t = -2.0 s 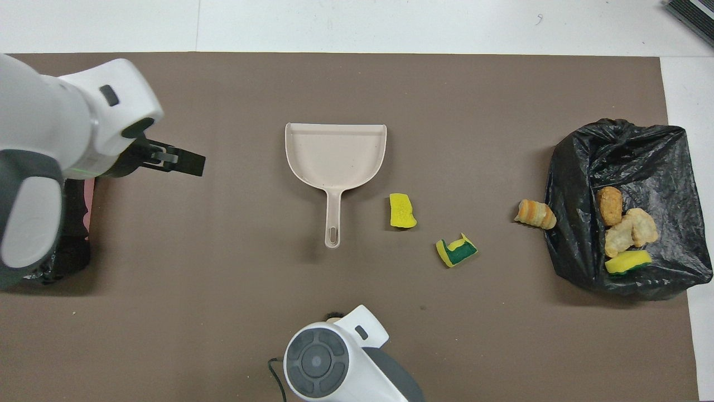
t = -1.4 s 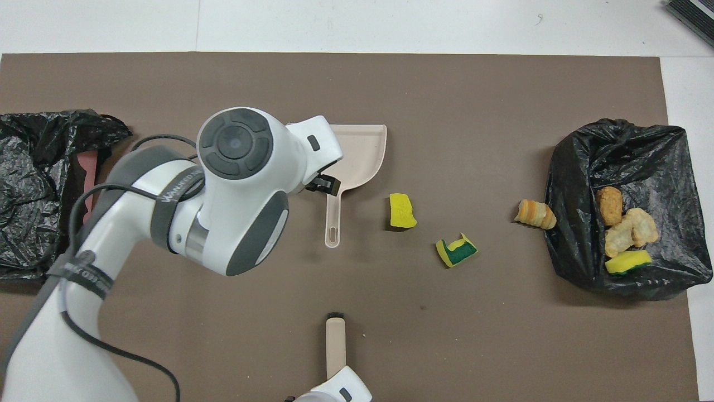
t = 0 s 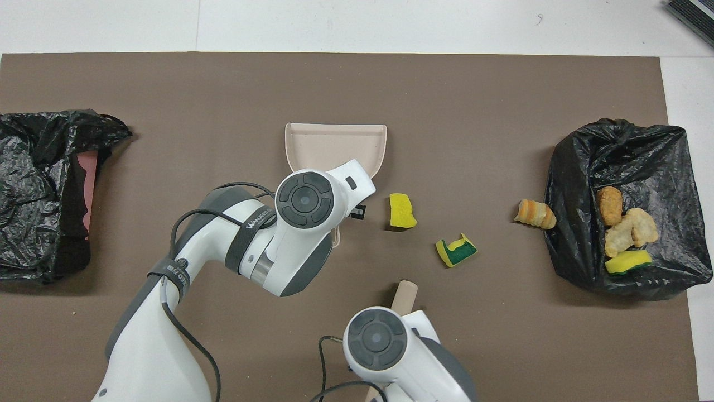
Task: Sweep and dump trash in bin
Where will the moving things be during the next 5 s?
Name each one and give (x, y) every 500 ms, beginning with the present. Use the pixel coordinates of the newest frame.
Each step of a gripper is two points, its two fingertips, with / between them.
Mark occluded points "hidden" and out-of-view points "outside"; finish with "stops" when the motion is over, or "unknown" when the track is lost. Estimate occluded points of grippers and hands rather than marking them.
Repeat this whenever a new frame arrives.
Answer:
beige dustpan: (336, 163) (334, 159) (327, 153) (307, 163) (294, 178) (288, 194) (286, 201) stops
beige hand brush: (388, 342) (464, 307) (547, 270) (550, 264) (530, 257) (501, 243) (491, 238) (478, 249) (436, 247) (382, 238) (343, 239)
yellow sponge piece: (402, 211) (402, 211) (402, 211) (402, 211) (402, 211) (402, 211) (402, 211) (401, 211) (395, 210) (354, 216) (311, 221)
green and yellow sponge piece: (456, 251) (456, 251) (456, 251) (456, 251) (456, 251) (453, 251) (450, 250) (444, 253) (422, 262) hidden hidden
striped croissant piece: (535, 214) (535, 214) (535, 214) (535, 214) (516, 212) (472, 206) (444, 202) (438, 201) (415, 196) (365, 185) (328, 176)
robot's left gripper: (346, 208)/(317, 202) (335, 210)/(322, 207) (306, 202)/(294, 196) (262, 193)/(253, 183) (238, 194)/(234, 180) (234, 214)/(231, 200) stops
robot's right gripper: (387, 367)/(376, 362) (454, 332)/(442, 328) (532, 295)/(519, 293) (566, 282)/(552, 282) (545, 272)/(533, 273) (493, 262)/(482, 263) (508, 249)/(497, 251) (486, 265)/(475, 265) (443, 265)/(432, 264) (391, 252)/(381, 251) (342, 259)/(331, 258)

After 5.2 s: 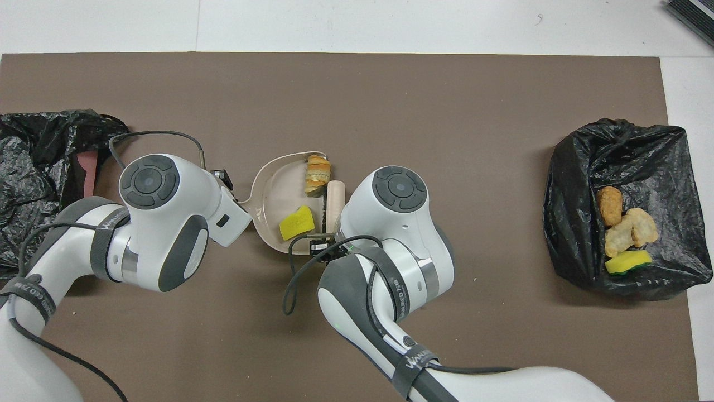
beige dustpan: (287, 203) (287, 203) (287, 203) (287, 203) (287, 203) (286, 203) (282, 199) (250, 183) (218, 173) (155, 163) (71, 153)
beige hand brush: (331, 241) (381, 270) (408, 293) (392, 296) (354, 271) (324, 257) (348, 253) (329, 293) (324, 320) (326, 329) (325, 333)
yellow sponge piece: (297, 223) (297, 223) (297, 223) (297, 223) (293, 222) (275, 215) (271, 211) (238, 195) (208, 186) (149, 181) (64, 176)
green and yellow sponge piece: hidden hidden (387, 248) (380, 245) (343, 230) (298, 222) (295, 217) (265, 201) (237, 190) (181, 181) (98, 171)
striped croissant piece: (318, 173) (318, 173) (318, 173) (318, 173) (318, 173) (317, 173) (313, 169) (280, 150) (249, 135) (184, 124) (87, 112)
robot's left gripper: (233, 215)/(232, 201) (233, 215)/(232, 201) (233, 215)/(232, 201) (233, 215)/(232, 201) (233, 215)/(232, 201) (233, 214)/(232, 200) (228, 211)/(227, 197) (196, 199)/(194, 185) (154, 192)/(151, 176) (109, 193)/(104, 177) outside
robot's right gripper: (339, 261)/(328, 261) (381, 295)/(369, 292) (418, 327)/(407, 324) (395, 317)/(385, 313) (353, 287)/(343, 284) (318, 277)/(307, 276) (345, 286)/(333, 285) (355, 317)/(342, 318) (330, 344)/(318, 345) (335, 353)/(323, 354) (338, 353)/(316, 354)

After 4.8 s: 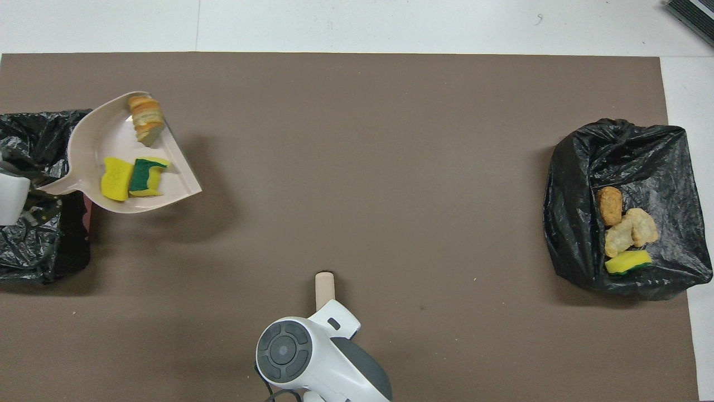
beige dustpan: (119, 157) (24, 152) hidden hidden hidden hidden hidden hidden hidden hidden hidden
yellow sponge piece: (116, 179) (13, 176) hidden hidden hidden hidden hidden hidden hidden hidden hidden
green and yellow sponge piece: (148, 176) (48, 170) hidden hidden hidden hidden hidden (12, 212) (13, 218) stops
striped croissant piece: (146, 118) (32, 107) hidden hidden (3, 149) (10, 147) stops
robot's left gripper: (57, 197)/(49, 182) outside outside outside outside outside outside outside outside outside outside
robot's right gripper: (333, 356)/(321, 357) (346, 342)/(306, 343) (384, 300)/(335, 303) (445, 259)/(393, 270) (524, 222)/(469, 233) (617, 195)/(558, 199) (651, 184)/(589, 184) (661, 181)/(598, 183) (692, 182)/(628, 179) (687, 193)/(624, 188) (688, 194)/(625, 189)

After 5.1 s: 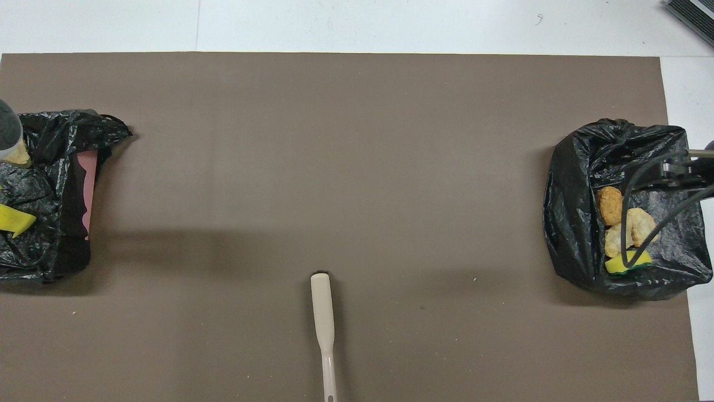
beige dustpan: hidden hidden (45, 174) (117, 164) (194, 153) (282, 149) (301, 138) (312, 136) (314, 140) stops
robot's left gripper: outside outside outside (69, 206)/(55, 193) (164, 205)/(148, 198) (265, 198)/(250, 194) (292, 181)/(278, 179) (308, 181)/(294, 179) (312, 181)/(281, 177) (265, 157)/(218, 153) (162, 163)/(104, 156)

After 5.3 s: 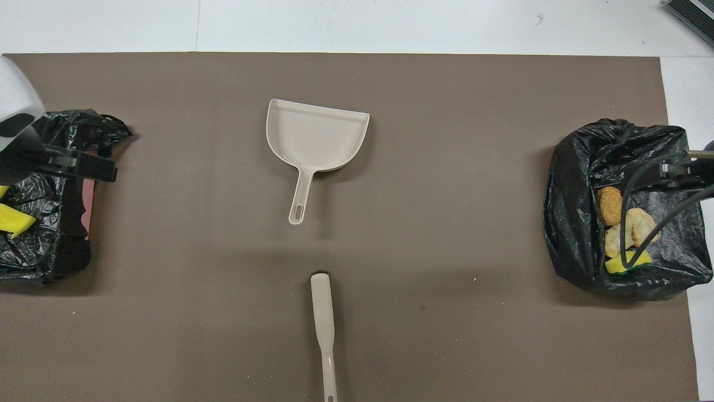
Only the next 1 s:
robot's left gripper: (110, 172)/(49, 164) (81, 175)/(19, 168) (81, 179)/(19, 173)

